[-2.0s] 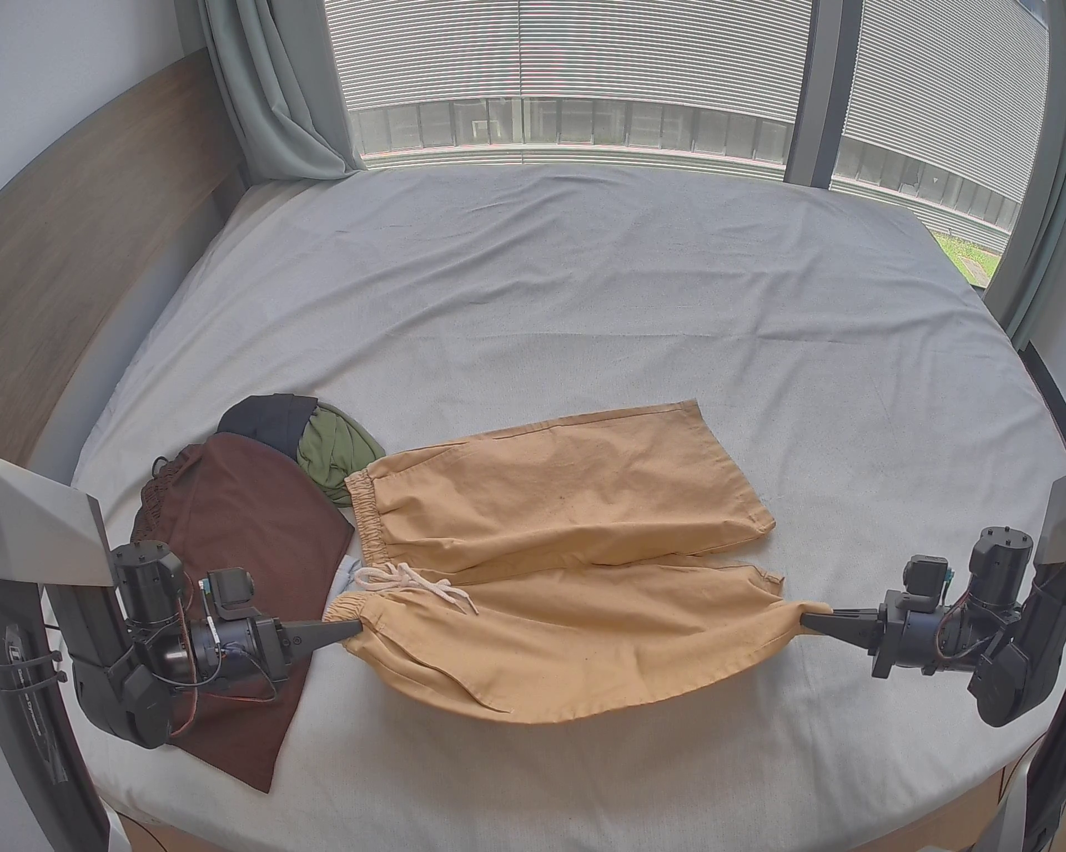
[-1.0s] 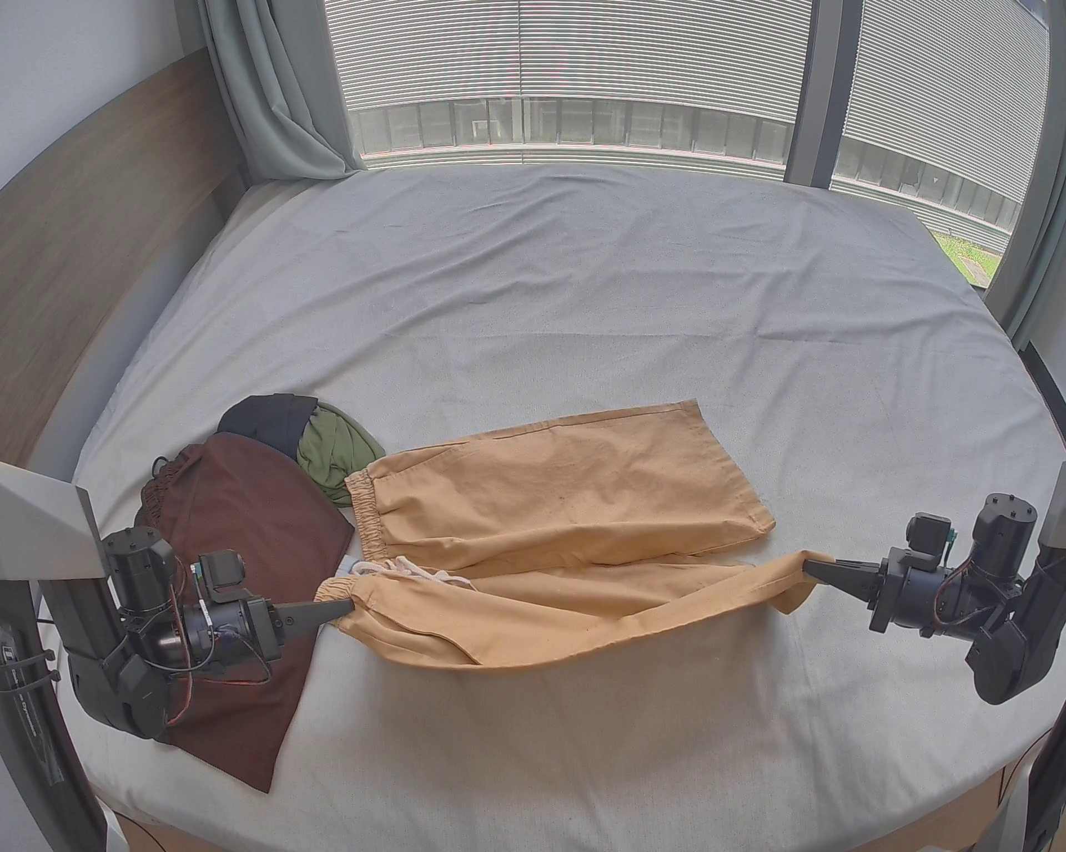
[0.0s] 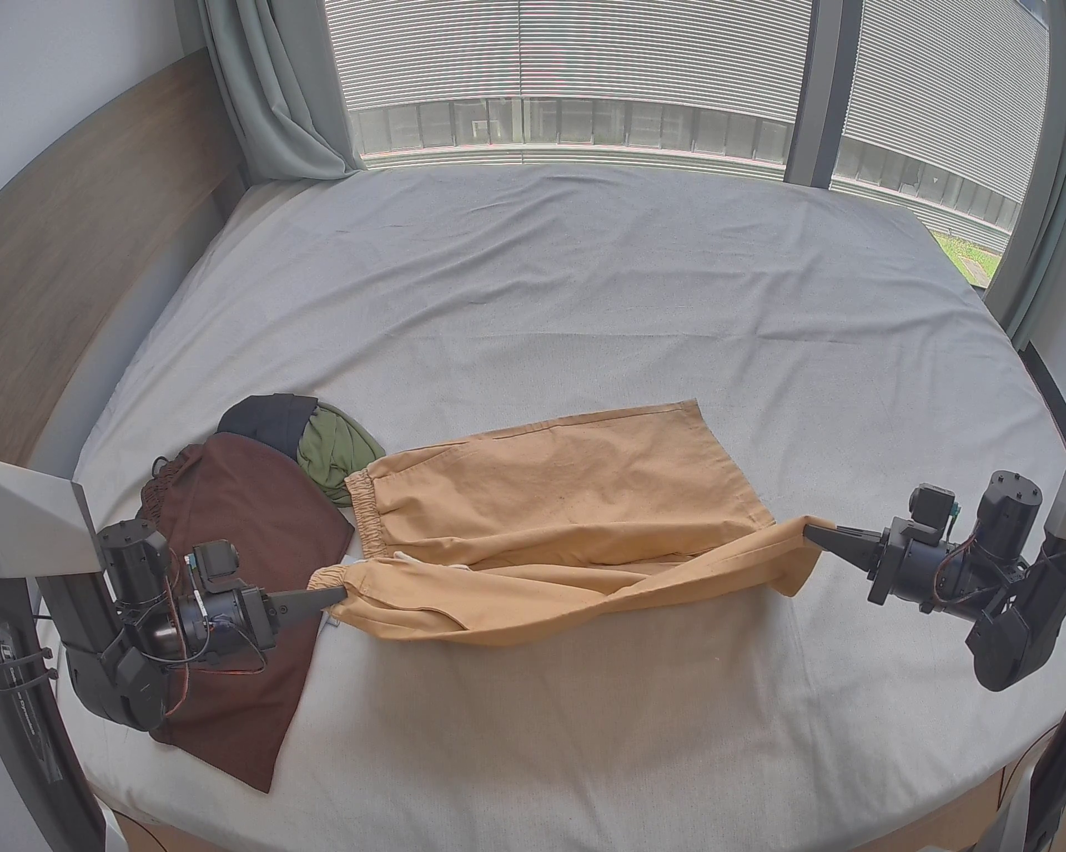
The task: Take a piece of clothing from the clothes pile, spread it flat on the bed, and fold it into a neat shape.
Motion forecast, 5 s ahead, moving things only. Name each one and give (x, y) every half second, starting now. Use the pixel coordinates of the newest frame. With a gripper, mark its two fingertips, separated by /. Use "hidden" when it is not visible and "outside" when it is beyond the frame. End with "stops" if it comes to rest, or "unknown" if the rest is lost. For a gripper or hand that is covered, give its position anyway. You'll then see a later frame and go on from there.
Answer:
tan shorts: (563, 531) (565, 516) (568, 509) (571, 504) (571, 499) (571, 497) (571, 495) (569, 495) (566, 497) stops
robot's left gripper: (341, 593)/(343, 593) (337, 577)/(338, 577) (334, 550)/(336, 549) (342, 525)/(344, 524) (339, 508)/(342, 506) (339, 498)/(341, 496) (348, 498)/(350, 496) (357, 497)/(360, 495) (359, 497)/(362, 495) (338, 498)/(372, 472) (338, 494)/(373, 467)
robot's right gripper: (807, 527)/(809, 526) (804, 485)/(806, 484) (796, 461)/(797, 460) (795, 435)/(796, 435) (783, 418)/(785, 418) (776, 398)/(777, 398) (766, 389)/(767, 389) (756, 393)/(757, 393) (746, 398)/(748, 398) (722, 405)/(750, 407) (725, 447)/(752, 449)

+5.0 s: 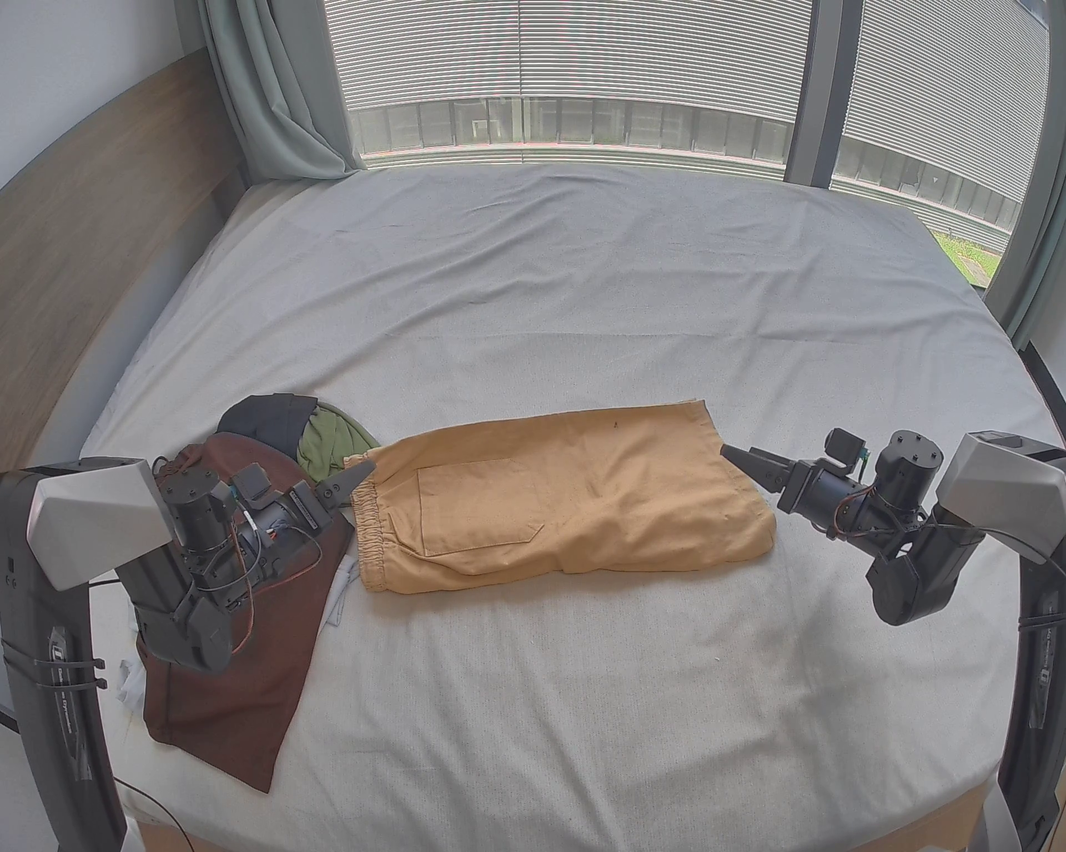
robot's left gripper: (338, 494)/(373, 467) (338, 482)/(370, 451) (358, 491)/(392, 462) (369, 504)/(404, 476) (370, 507)/(406, 481) (370, 507)/(406, 482) (365, 504)/(408, 488) (361, 504)/(413, 511) (358, 491)/(415, 512) stops
robot's right gripper: (725, 447)/(752, 449) (732, 470)/(763, 475) (713, 485)/(746, 488) (691, 516)/(727, 517) (679, 552)/(716, 553) (672, 561)/(711, 563) (670, 567)/(710, 570) (663, 569)/(704, 573) (654, 554)/(692, 566) (640, 531)/(675, 551) (633, 524)/(668, 544)

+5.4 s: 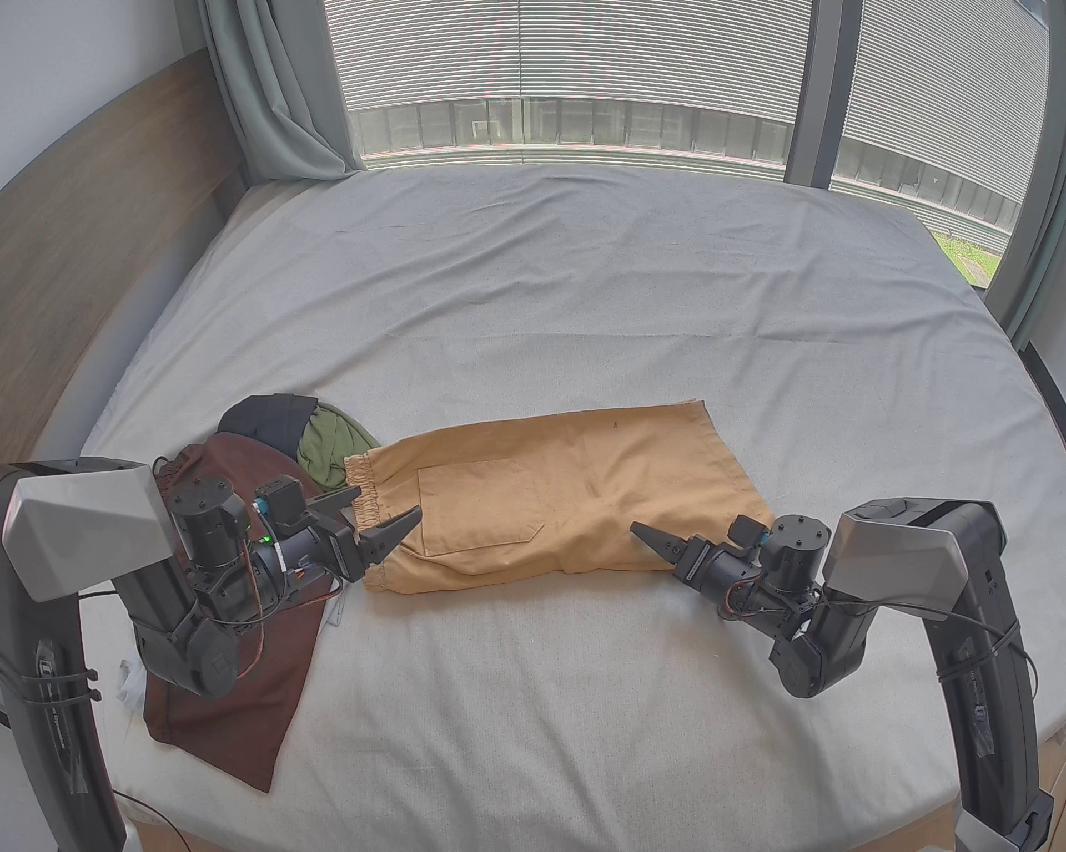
tan shorts: (560, 498) (562, 501) (569, 512) (580, 530) (595, 555) (597, 560) stops
robot's right gripper: (635, 527)/(666, 545) (651, 541)/(654, 542) (663, 565)/(665, 565) (681, 588)/(683, 589) (696, 628)/(699, 628) (698, 637)/(701, 637) (673, 642)/(721, 641) (668, 693)/(712, 680) (675, 675)/(713, 658) (691, 632)/(728, 624) (695, 628)/(733, 622)

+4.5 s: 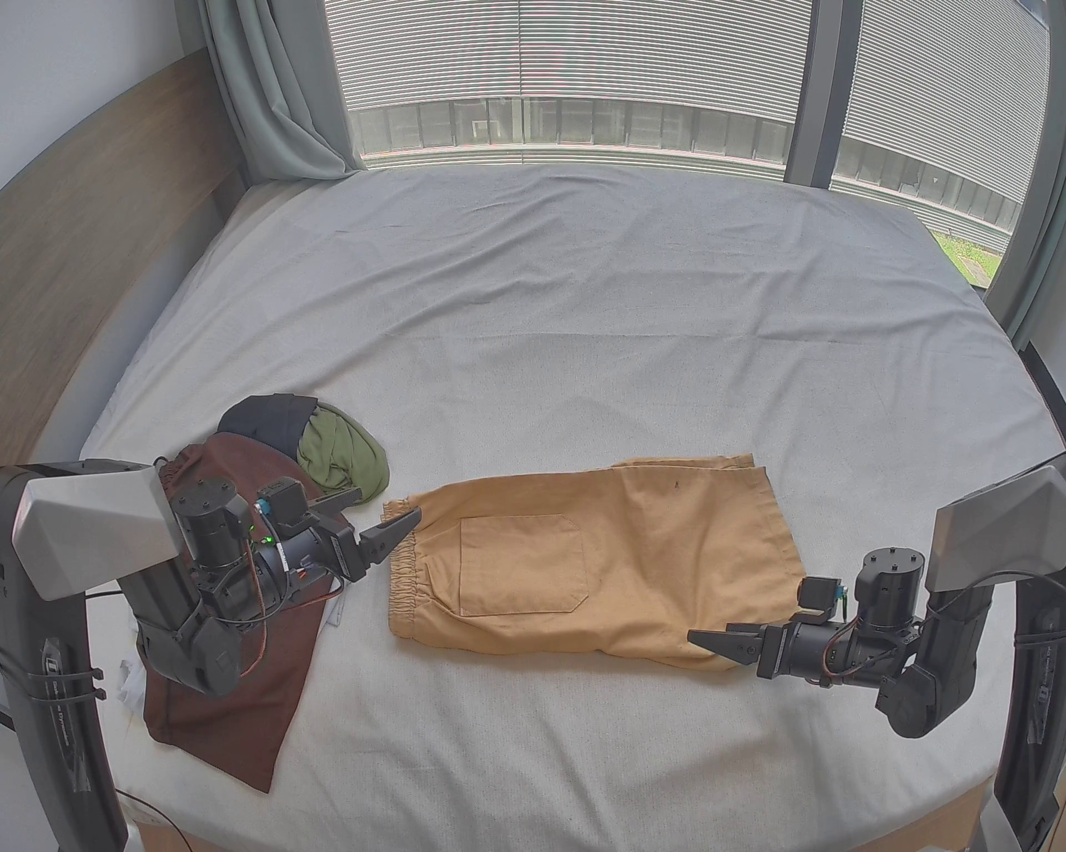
robot's left gripper: (362, 494)/(419, 514) (364, 494)/(420, 514) (369, 507)/(424, 523) (378, 536)/(431, 551) (385, 559)/(433, 558) (389, 577)/(436, 576) (404, 593)/(447, 581) (413, 581)/(452, 553) (417, 581)/(456, 553) (432, 571)/(437, 567) (430, 563)/(434, 560)

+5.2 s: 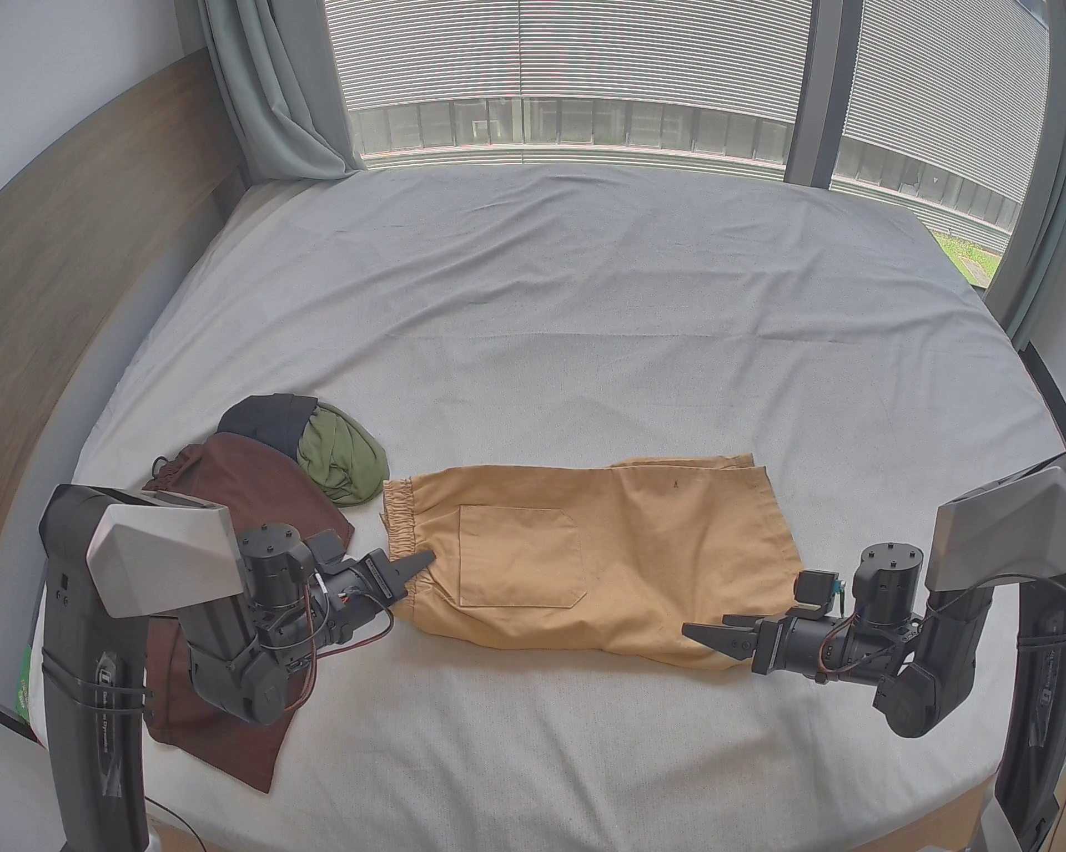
tan shorts: (598, 561) (575, 565) (555, 568) (531, 569) (520, 569) (527, 569) (537, 569) (547, 569) (569, 568) (585, 569) (598, 571)
robot's left gripper: (427, 560)/(432, 556) (405, 560)/(409, 557) (369, 549)/(373, 546) (346, 542)/(350, 539) (330, 537)/(334, 535) (352, 530)/(356, 528) (371, 530)/(376, 528) (395, 532)/(400, 530) (436, 521)/(441, 519) (495, 511)/(499, 509) (535, 524)/(540, 522)
robot's right gripper: (685, 625)/(725, 615) (685, 624)/(725, 615) (685, 623)/(725, 614) (685, 623)/(725, 614) (686, 623)/(725, 614) (686, 623)/(725, 613) (686, 623)/(725, 613) (686, 623)/(725, 614) (688, 612)/(727, 602) (692, 599)/(731, 588) (694, 594)/(732, 584)

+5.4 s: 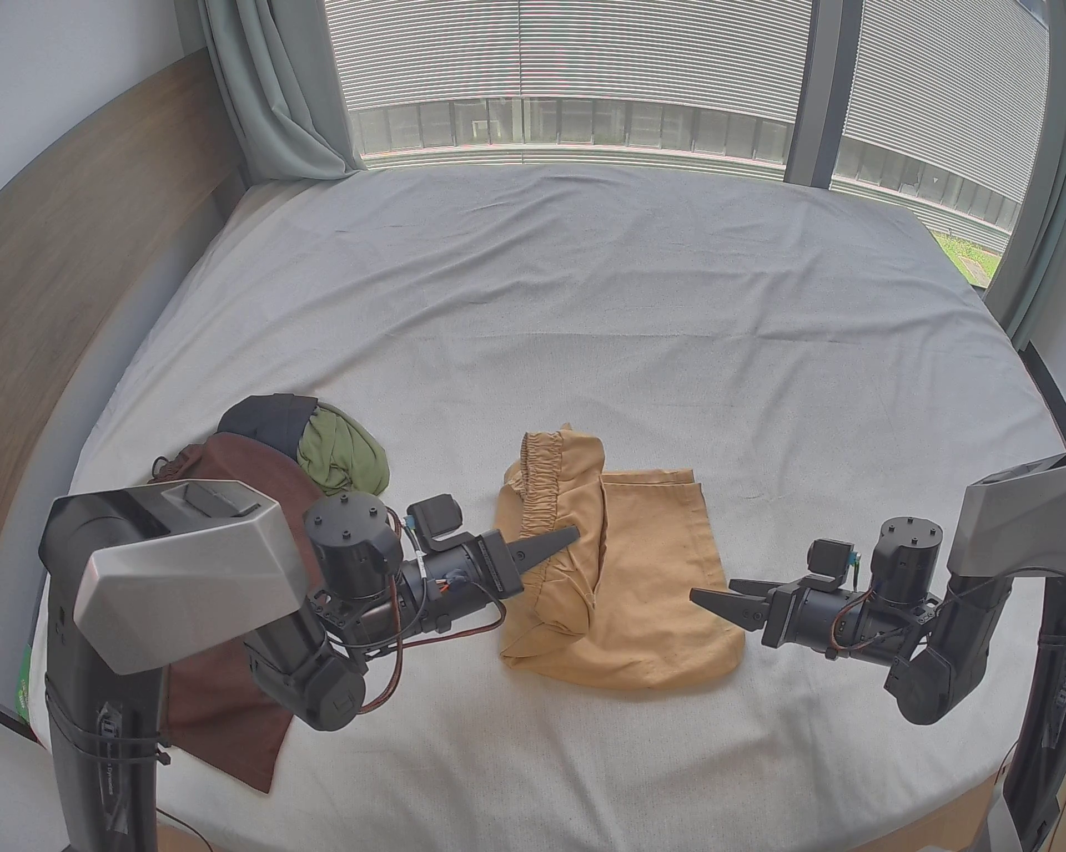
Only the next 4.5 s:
robot's left gripper: (570, 536)/(575, 534) (601, 553)/(606, 551) (613, 567)/(618, 565) (601, 577)/(646, 563) (572, 559)/(619, 548) (513, 547)/(553, 533) (408, 536)/(436, 535) (369, 530)/(407, 583) (356, 532)/(395, 587) (349, 531)/(388, 584)
robot's right gripper: (693, 590)/(732, 580) (694, 584)/(732, 575) (694, 581)/(732, 571) (694, 580)/(732, 570) (683, 587)/(722, 576) (665, 592)/(706, 578) (652, 585)/(692, 571) (643, 587)/(686, 573) (635, 641)/(682, 628) (638, 663)/(686, 649)

